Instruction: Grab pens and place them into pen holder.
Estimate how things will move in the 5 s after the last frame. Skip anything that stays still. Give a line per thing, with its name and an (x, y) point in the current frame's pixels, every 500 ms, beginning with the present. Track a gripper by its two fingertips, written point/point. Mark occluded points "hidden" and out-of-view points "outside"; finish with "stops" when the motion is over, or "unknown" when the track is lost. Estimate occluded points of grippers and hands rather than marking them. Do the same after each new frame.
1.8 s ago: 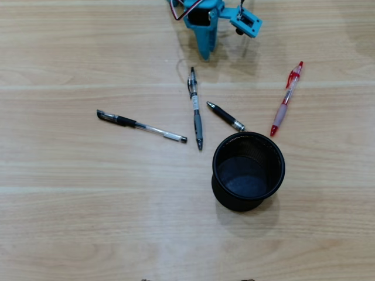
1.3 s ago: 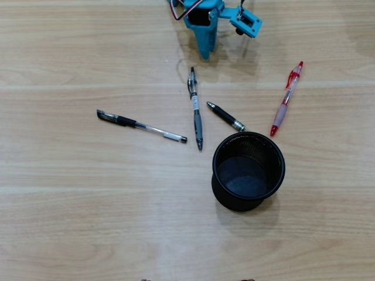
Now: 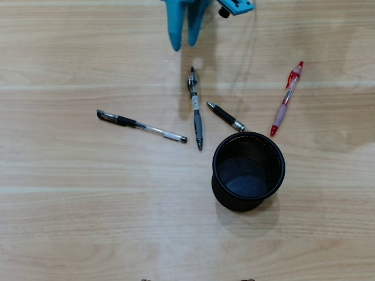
clear pen with black cap: (142, 126) (142, 126) (138, 124) (144, 110) (232, 109) (261, 157) (253, 167) (254, 178) stops
pen with grey grip: (196, 109) (196, 109) (196, 109) (196, 109) (196, 109) (196, 109) (196, 109) (196, 109) (196, 109) (196, 109) (194, 101)
gripper: (186, 49)/(176, 51) (140, 110)/(130, 123) (140, 117)/(133, 127) (124, 99)/(122, 101) (231, 137)/(227, 137) (256, 173)/(252, 174) (253, 156)/(235, 161) (186, 77)/(169, 82) (209, 84)/(197, 93) (206, 86)/(188, 95) (198, 88)/(195, 89)

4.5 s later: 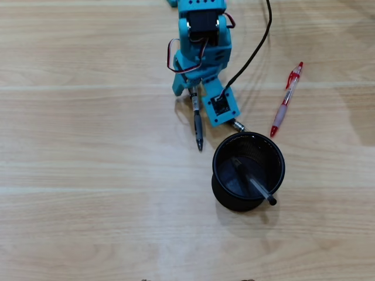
clear pen with black cap: (254, 180) (254, 180) (254, 180) (254, 180) (254, 180) (254, 180) (254, 180) (251, 180) (236, 180) stops
pen with grey grip: (196, 109) (194, 101) (187, 107) (174, 114) (172, 116) (174, 116) (191, 123) (265, 161) (253, 179) (244, 180) (244, 180)
gripper: (206, 86)/(188, 95) (198, 88)/(195, 89) (188, 87)/(187, 87) (190, 79)/(174, 84) (194, 108)/(178, 113) (179, 123)/(175, 123) (176, 131)/(172, 132) (280, 161)/(275, 162) (268, 164)/(257, 167) (211, 77)/(201, 79) (233, 89)/(225, 97)

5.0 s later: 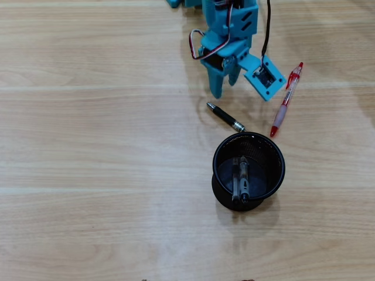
clear pen with black cap: (236, 180) (236, 180) (236, 180) (232, 194) (240, 186) (240, 188) (240, 188) (239, 181) stops
pen with grey grip: (244, 180) (244, 180) (244, 180) (240, 197) (248, 197) (248, 197) (248, 197) (247, 189) stops
black retractable pen: (241, 128) (241, 128) (240, 121) (256, 121) (275, 143) (283, 211) (267, 212) (253, 136) (243, 136) (230, 147) (239, 176)
black mesh pen holder: (248, 172) (248, 172) (248, 172) (247, 189) (257, 193) (257, 193) (257, 193) (256, 183) stops
gripper: (233, 89)/(225, 97) (232, 113)/(226, 123) (226, 111)/(223, 113) (239, 82)/(235, 83) (265, 115)/(260, 116) (273, 179)/(267, 181) (252, 180)/(247, 180) (233, 108)/(231, 110) (229, 117)/(227, 119) (209, 136)/(209, 138) (209, 144)/(210, 150)

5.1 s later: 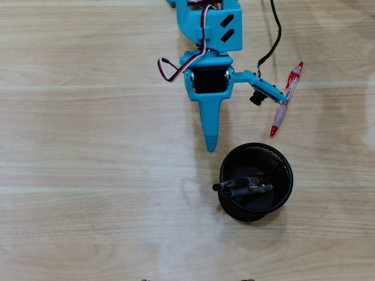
red pen: (287, 100) (287, 100) (287, 100) (287, 100) (283, 99) (283, 102) (286, 129) (281, 176) (265, 196) stops
gripper: (212, 144)/(214, 150) (289, 71)/(277, 76) (305, 66)/(290, 68) (293, 90)/(280, 90) (291, 95)/(279, 95) (275, 86)/(272, 86) (326, 134)/(322, 136) (294, 171)/(288, 172) (274, 182)/(263, 184) (213, 50)/(211, 54) (201, 34)/(199, 36)

